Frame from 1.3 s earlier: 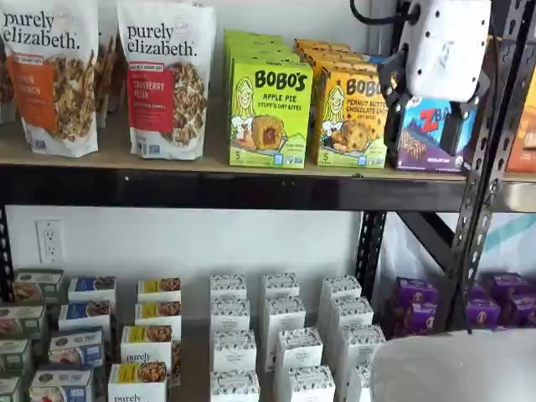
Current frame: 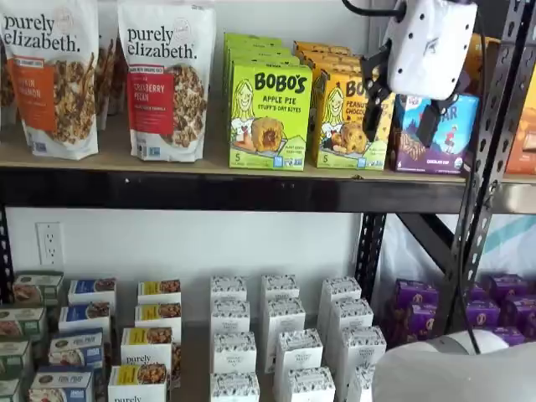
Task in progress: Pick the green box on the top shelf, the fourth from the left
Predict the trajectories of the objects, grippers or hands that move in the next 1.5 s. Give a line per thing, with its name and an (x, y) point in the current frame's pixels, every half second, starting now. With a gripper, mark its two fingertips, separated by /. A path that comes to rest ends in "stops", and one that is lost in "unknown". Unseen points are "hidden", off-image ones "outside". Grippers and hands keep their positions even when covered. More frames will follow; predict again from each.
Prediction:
white gripper with black fingers: (370, 141)/(425, 146) (353, 133)/(407, 139) (338, 124)/(392, 131) (325, 113)/(379, 119)

